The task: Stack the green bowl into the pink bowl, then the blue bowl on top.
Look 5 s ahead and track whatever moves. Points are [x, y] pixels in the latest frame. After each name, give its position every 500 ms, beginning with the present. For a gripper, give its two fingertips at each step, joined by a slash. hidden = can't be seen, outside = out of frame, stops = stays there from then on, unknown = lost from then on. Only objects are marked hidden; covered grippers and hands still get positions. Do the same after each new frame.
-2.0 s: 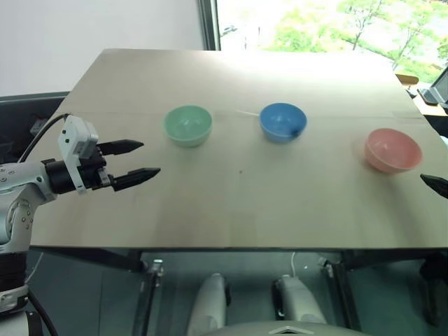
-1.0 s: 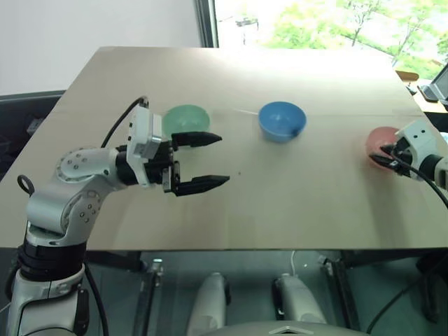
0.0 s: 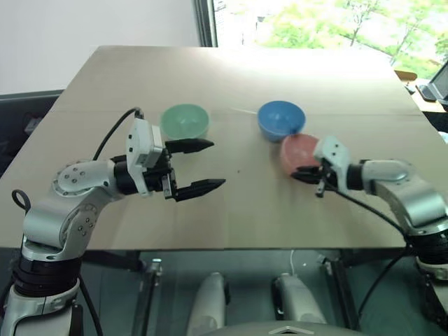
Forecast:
pink bowl: [305, 155] [279, 144] [276, 152] [278, 156] stops
green bowl: [187, 125] [187, 125] [187, 125] [187, 125] [187, 125] [187, 125] [187, 125] [187, 125] [186, 124] [187, 123] [206, 122]
blue bowl: [282, 122] [284, 112] stops
left gripper: [214, 144]/[226, 181] [211, 144]/[223, 179] [204, 145]/[218, 180] [196, 146]/[212, 178] [153, 123]/[181, 148] [168, 123]/[189, 151] [183, 123]/[196, 154] [194, 123]/[202, 156] [193, 132]/[198, 155] [195, 141]/[197, 147] [210, 142]/[212, 147]
right gripper: [296, 169]/[290, 175] [270, 160]/[266, 165] [269, 169]/[265, 176] [268, 148]/[262, 181] [309, 113]/[295, 147] [313, 118]/[297, 151] [317, 122]/[300, 154] [320, 125]/[302, 157] [320, 125]/[301, 158] [318, 125]/[300, 158] [324, 130]/[306, 163]

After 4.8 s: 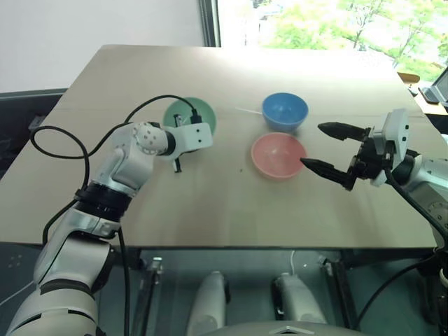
pink bowl: [278, 156] [278, 156] [278, 156] [277, 156] [273, 155] [270, 154] [267, 154] [260, 154] [260, 154] [262, 154] [267, 154]
green bowl: [190, 122] [231, 123] [271, 125] [282, 156] [278, 154] [273, 153] [268, 153] [260, 148] [260, 148] [262, 149] [267, 150]
blue bowl: [284, 112] [284, 112] [284, 112] [283, 111] [280, 110] [276, 109] [274, 109] [274, 109] [275, 86] [271, 93] [266, 133]
left gripper: [197, 140]/[199, 146] [229, 144]/[231, 150] [262, 149]/[263, 155] [264, 160]/[263, 173] [233, 153]/[244, 173] [206, 150]/[227, 175] [199, 155]/[221, 181] [202, 153]/[224, 181] [202, 153]/[224, 180] [196, 152]/[217, 179] [191, 151]/[211, 177]
right gripper: [317, 125]/[300, 159] [335, 138]/[315, 169] [353, 150]/[330, 180] [351, 146]/[329, 175] [330, 124]/[316, 154] [309, 107]/[303, 137] [292, 102]/[287, 132] [282, 114]/[280, 128] [282, 106]/[280, 115] [279, 118]/[278, 125] [285, 131]/[282, 151]

